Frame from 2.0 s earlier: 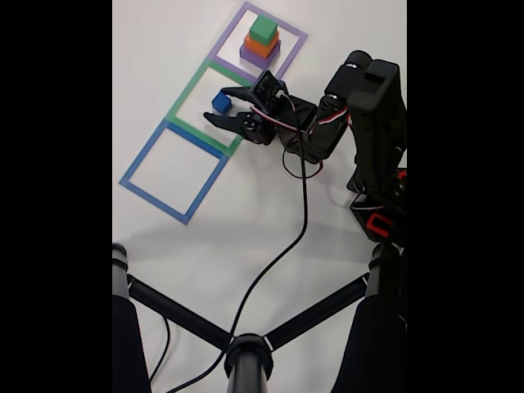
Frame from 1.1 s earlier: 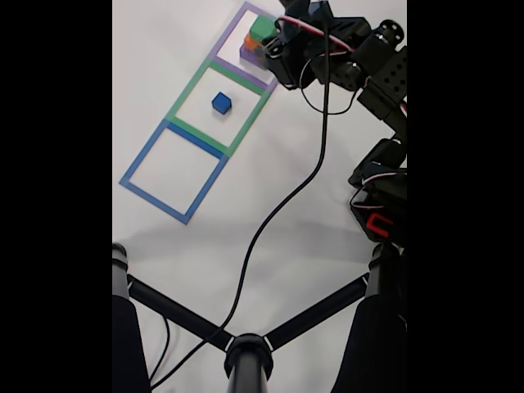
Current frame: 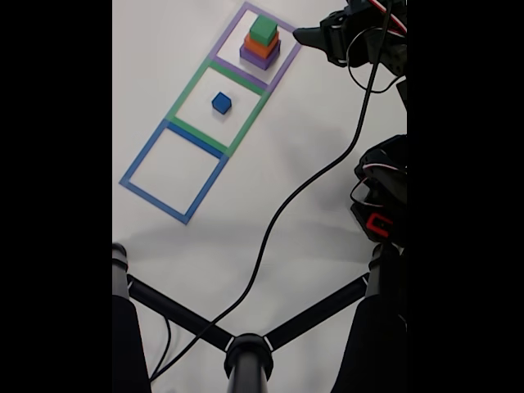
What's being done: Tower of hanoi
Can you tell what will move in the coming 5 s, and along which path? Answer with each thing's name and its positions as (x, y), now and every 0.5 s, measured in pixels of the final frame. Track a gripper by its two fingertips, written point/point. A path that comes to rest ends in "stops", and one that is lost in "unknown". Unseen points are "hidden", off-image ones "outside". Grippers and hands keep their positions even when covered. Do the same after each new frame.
green cube: (263, 29) (263, 29) (263, 29) (263, 29) (263, 30) (262, 30) (263, 30) (263, 25) (260, 17) (256, 0) (261, 29)
black robot gripper: (332, 8)/(294, 34) (311, 20)/(272, 39) (293, 21)/(255, 45) (286, 23)/(248, 46) (276, 18)/(240, 42) (273, 19)/(242, 39) (273, 20)/(247, 37) (276, 20)/(253, 34) (273, 14)/(250, 27) (270, 0)/(246, 9) (278, 16)/(252, 45)

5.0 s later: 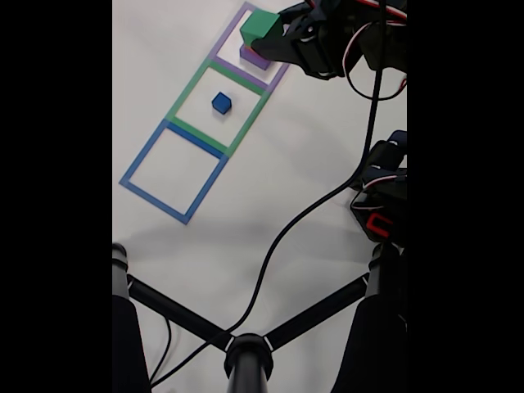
green cube: (261, 29) (246, 94) (230, 135) (207, 165) (196, 169) (187, 170) stops
black robot gripper: (278, 16)/(252, 45) (256, 76)/(242, 113) (237, 119)/(227, 150) (213, 151)/(206, 177) (201, 156)/(196, 181) (192, 156)/(186, 182) (189, 158)/(184, 188) (179, 147)/(172, 183) (215, 121)/(211, 132) (260, 82)/(255, 94) (276, 68)/(262, 88)

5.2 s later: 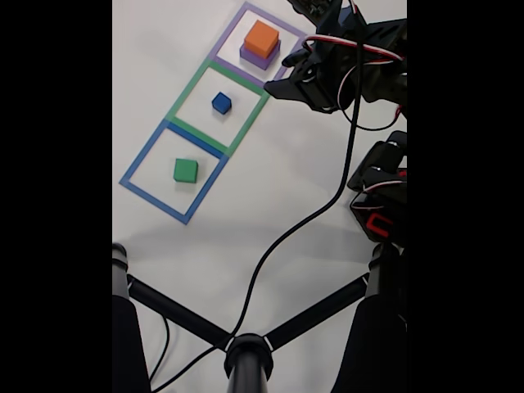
small blue cube: (222, 103) (222, 103) (222, 103) (222, 103) (222, 103) (222, 103) (222, 103) (225, 101) (225, 91) (229, 91) (252, 127)
black robot gripper: (282, 63)/(264, 86) (262, 68)/(237, 104) (250, 74)/(223, 112) (245, 77)/(218, 114) (240, 84)/(216, 120) (236, 87)/(212, 119) (227, 93)/(209, 117) (229, 93)/(218, 107) (231, 82)/(217, 98) (235, 80)/(221, 100) (255, 114)/(244, 140)

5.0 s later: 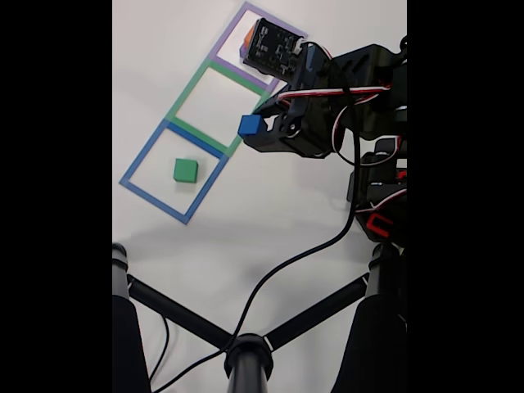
small blue cube: (252, 127) (224, 151) (195, 156) (181, 159) (183, 163) stops
black robot gripper: (255, 114)/(244, 140) (224, 139)/(218, 162) (195, 145)/(189, 167) (180, 149)/(176, 169) (182, 152)/(177, 172) (183, 154)/(177, 177) (175, 148)/(168, 178) (173, 124)/(166, 150) (215, 83)/(209, 96) (291, 35)/(282, 46) (318, 17)/(305, 28)

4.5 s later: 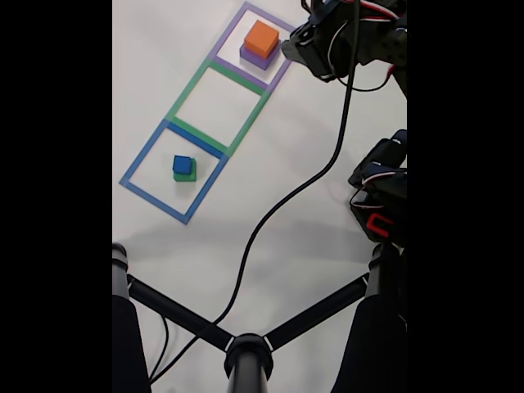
black robot gripper: (291, 35)/(282, 46) (318, 17)/(305, 28) (337, 1)/(318, 17) (326, 3)/(285, 30) (307, 15)/(260, 41) (298, 22)/(253, 49) (289, 26)/(245, 56) (285, 25)/(242, 53) (281, 23)/(242, 49) (276, 24)/(243, 44) (274, 25)/(247, 40)

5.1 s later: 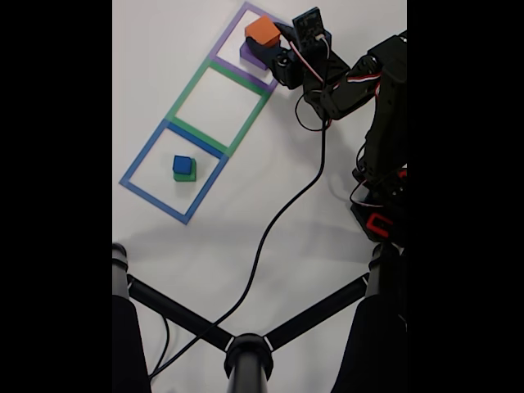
orange block: (263, 33) (260, 25) (267, 14) (279, 28) (274, 55) (253, 75) (233, 96) (227, 103) (224, 106) stops
black robot gripper: (274, 25)/(247, 39) (273, 16)/(245, 32) (280, 5)/(249, 26) (294, 12)/(262, 42) (288, 34)/(259, 68) (264, 57)/(239, 88) (241, 81)/(220, 108) (234, 88)/(215, 115) (231, 91)/(212, 117) (229, 92)/(209, 121) (225, 78)/(205, 107)

